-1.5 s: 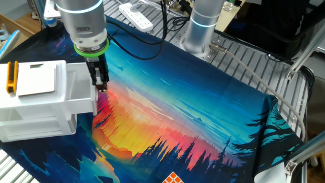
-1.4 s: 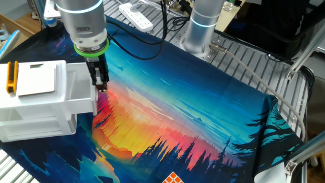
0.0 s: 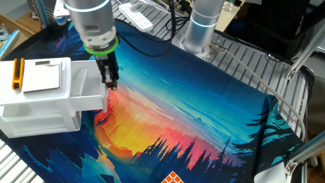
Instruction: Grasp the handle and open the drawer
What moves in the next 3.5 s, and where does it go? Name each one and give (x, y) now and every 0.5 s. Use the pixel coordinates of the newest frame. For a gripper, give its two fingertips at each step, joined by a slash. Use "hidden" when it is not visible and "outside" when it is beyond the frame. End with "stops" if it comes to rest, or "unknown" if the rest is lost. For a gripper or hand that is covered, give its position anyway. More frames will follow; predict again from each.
translucent white drawer: (80, 85) (85, 83) (90, 82) (98, 81) stops
white plastic cabinet: (38, 97) (41, 94) (42, 93) (43, 91) stops
silver digital scale: (42, 76) (47, 74) (48, 73) (50, 72) stops
orange utility knife: (18, 74) (23, 72) (25, 70) (27, 69) stops
black robot gripper: (113, 89)/(112, 84) (119, 87)/(118, 83) (124, 85)/(123, 81) (132, 85)/(132, 80) (133, 86)/(132, 79) (135, 90)/(134, 76) (147, 78)/(144, 66) (158, 67)/(155, 56)

